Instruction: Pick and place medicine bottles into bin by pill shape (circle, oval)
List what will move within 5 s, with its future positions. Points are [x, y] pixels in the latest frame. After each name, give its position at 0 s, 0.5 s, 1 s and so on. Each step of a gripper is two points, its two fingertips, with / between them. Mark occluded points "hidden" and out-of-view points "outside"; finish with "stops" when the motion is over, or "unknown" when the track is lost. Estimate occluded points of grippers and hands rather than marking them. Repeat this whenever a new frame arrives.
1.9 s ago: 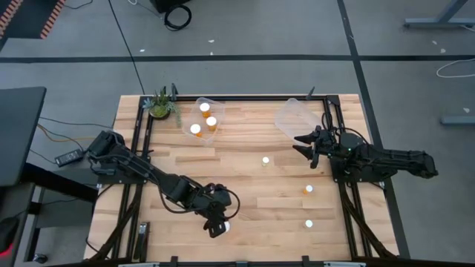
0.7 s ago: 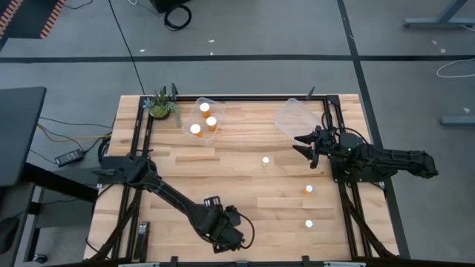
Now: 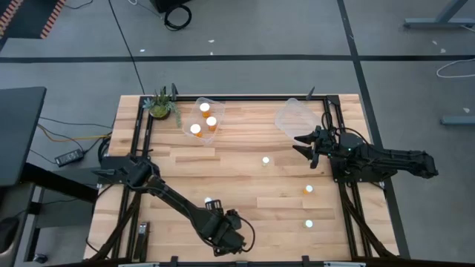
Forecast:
robot's left gripper: [220, 220]/[223, 236] [223, 221]/[226, 236] [225, 217]/[227, 231] [227, 213]/[228, 223] [231, 186]/[232, 197] [229, 155]/[230, 166] [219, 126]/[222, 136] [211, 117]/[214, 127] [208, 117]/[211, 126] [203, 121]/[208, 129] [202, 126]/[207, 133]

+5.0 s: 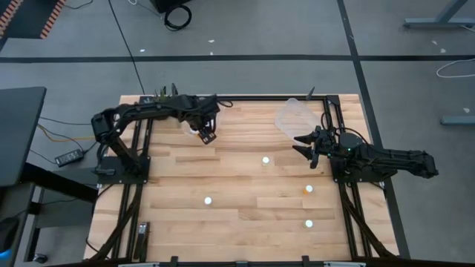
robot's left gripper: [202, 126]/[207, 133] [202, 127]/[207, 134] [202, 126]/[207, 133] [202, 127]/[208, 134] [203, 127]/[209, 135] [217, 128]/[221, 137] [219, 155]/[221, 163] [202, 184]/[204, 191] [200, 197]/[204, 209] [207, 197]/[210, 207] [209, 200]/[210, 205]

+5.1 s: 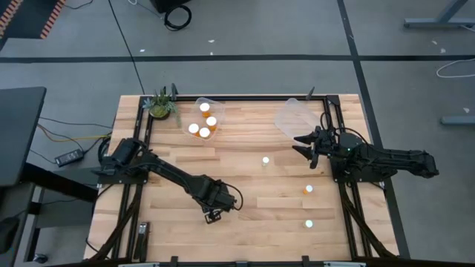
robot's left gripper: [209, 200]/[210, 205] [214, 195]/[215, 200] [223, 180]/[224, 185] [234, 156]/[236, 161] [248, 139]/[249, 144] [240, 136]/[242, 141] [239, 140]/[241, 144] [239, 140]/[241, 145] [238, 139]/[240, 147] [236, 137]/[238, 146] [233, 136]/[234, 144]

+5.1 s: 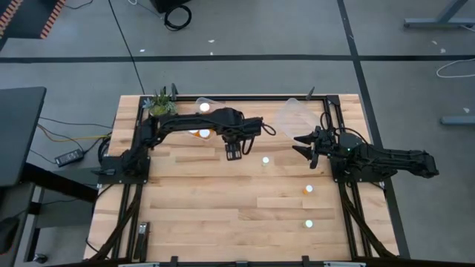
robot's left gripper: [232, 136]/[233, 144] [213, 135]/[215, 142] [208, 142]/[210, 148] [202, 143]/[204, 149] [194, 141]/[196, 147] [191, 145]/[192, 150] [187, 144]/[188, 147] stops

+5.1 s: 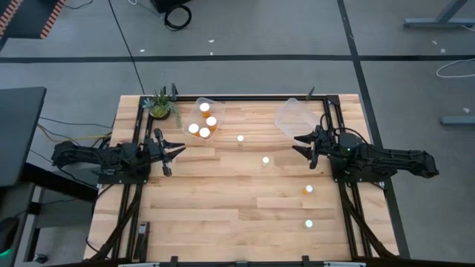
robot's right gripper: [292, 146]/[294, 138] [292, 146]/[294, 138] [292, 146]/[294, 138] [292, 146]/[294, 138] [293, 143]/[295, 136] [302, 125]/[305, 118] [303, 120]/[308, 113] [306, 114]/[313, 108] [306, 115]/[313, 108] [304, 116]/[309, 109] [282, 122]/[286, 115]

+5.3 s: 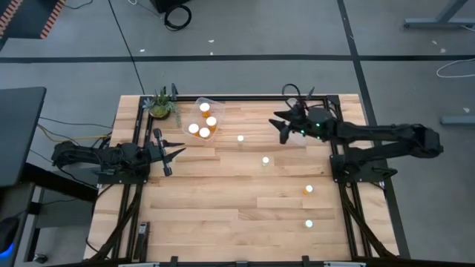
robot's right gripper: [269, 120]/[273, 113] [262, 127]/[267, 120] [261, 144]/[265, 135] [260, 156]/[263, 147] [263, 163]/[264, 154] [263, 166]/[265, 157] [259, 166]/[260, 157] [259, 168]/[261, 159] [260, 167]/[262, 157] [266, 166]/[268, 157] [267, 164]/[268, 158]

